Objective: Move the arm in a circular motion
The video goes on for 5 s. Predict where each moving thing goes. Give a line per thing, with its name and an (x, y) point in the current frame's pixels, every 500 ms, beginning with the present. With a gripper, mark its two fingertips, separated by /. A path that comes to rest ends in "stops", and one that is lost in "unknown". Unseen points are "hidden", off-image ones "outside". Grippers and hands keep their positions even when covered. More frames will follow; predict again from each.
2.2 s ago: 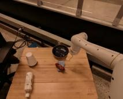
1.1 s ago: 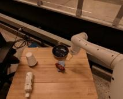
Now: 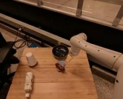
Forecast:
robot's right gripper: (68, 62)/(76, 56) (65, 64)/(74, 56) (62, 64)/(71, 56) (62, 66)/(71, 58) (60, 65)/(69, 57) (58, 63)/(65, 57) (57, 63)/(61, 59) (59, 63)/(60, 62) (57, 66)/(59, 65) (54, 67)/(56, 65) (50, 65)/(51, 64)

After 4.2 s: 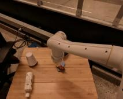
robot's right gripper: (58, 66)/(60, 65) (51, 67)/(53, 65) (48, 63)/(50, 61) (48, 57)/(50, 56) (55, 55)/(57, 54) (56, 58)/(58, 57) (59, 59)/(61, 58) (58, 61)/(61, 59) (59, 63)/(61, 61) (56, 65)/(58, 63) (52, 62)/(54, 60)

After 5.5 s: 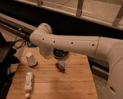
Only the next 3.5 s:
robot's right gripper: (49, 58)/(51, 57) (56, 53)/(58, 52) (58, 56)/(60, 54) (58, 58)/(60, 57) (61, 59)/(64, 58) (58, 59)/(60, 58) (57, 57)/(59, 56) (57, 57)/(60, 56)

